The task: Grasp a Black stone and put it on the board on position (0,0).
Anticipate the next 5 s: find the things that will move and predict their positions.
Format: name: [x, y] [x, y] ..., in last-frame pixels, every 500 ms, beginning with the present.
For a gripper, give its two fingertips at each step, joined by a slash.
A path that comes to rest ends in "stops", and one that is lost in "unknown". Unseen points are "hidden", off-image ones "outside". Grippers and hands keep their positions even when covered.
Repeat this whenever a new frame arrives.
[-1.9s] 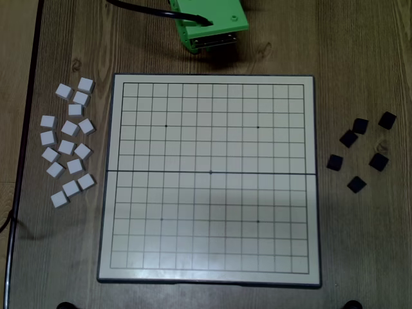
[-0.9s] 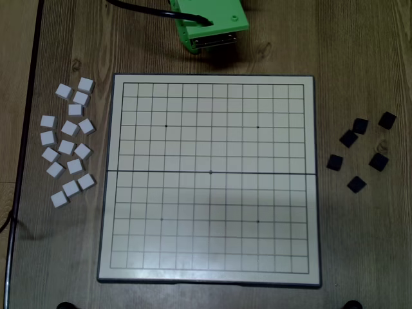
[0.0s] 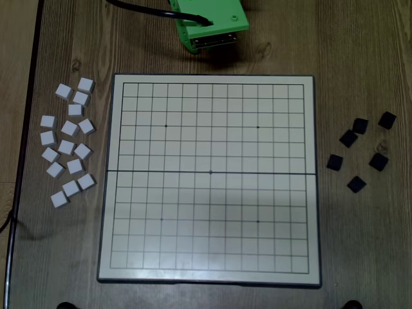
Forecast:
gripper: [208, 58]/[208, 58] [213, 53]/[213, 53] [232, 54]/[232, 54] [261, 66]/[261, 66] [293, 72]/[293, 72] [315, 86]/[315, 86] [338, 97]/[338, 97] [344, 104]/[344, 104] [344, 108]/[344, 108] [344, 117]/[344, 116] [339, 127]/[342, 118]

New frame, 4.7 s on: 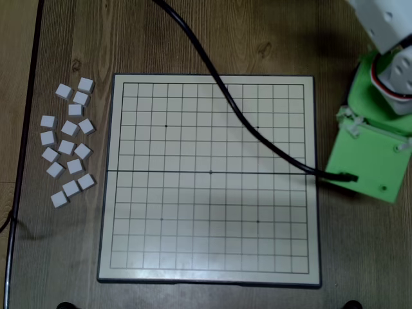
gripper: [341, 124]/[342, 118] [339, 129]/[342, 119] [340, 133]/[344, 123] [332, 128]/[336, 118] [329, 132]/[333, 122] [328, 133]/[328, 132] [334, 117]/[334, 116] [352, 130]/[351, 129] [300, 134]/[300, 133] [231, 148]/[231, 147] [216, 166]/[216, 165]

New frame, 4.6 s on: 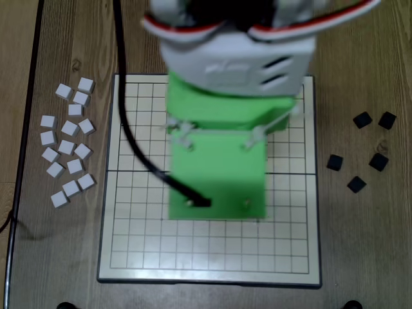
gripper: [224, 151]/[224, 150] [216, 166]/[216, 164] [204, 164]/[204, 163] [206, 167]/[206, 166] [215, 166]/[215, 165] [215, 169]/[215, 168] [215, 171]/[215, 170] [215, 168]/[215, 167] [215, 170]/[215, 169] [211, 171]/[211, 170] [211, 169]/[211, 168]

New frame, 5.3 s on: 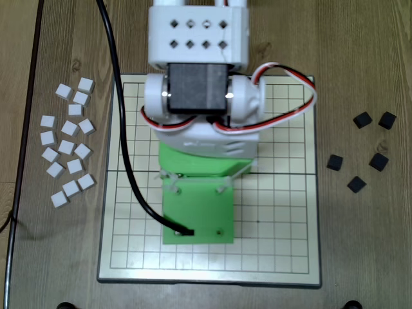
gripper: [211, 169]/[211, 166] [211, 162]/[212, 152] [219, 153]/[219, 144] [218, 145]/[218, 136] [212, 148]/[212, 148] [212, 149]/[212, 149] [212, 149]/[212, 149] [212, 96]/[212, 96] [213, 60]/[213, 60] [213, 58]/[213, 57] [214, 63]/[214, 63]

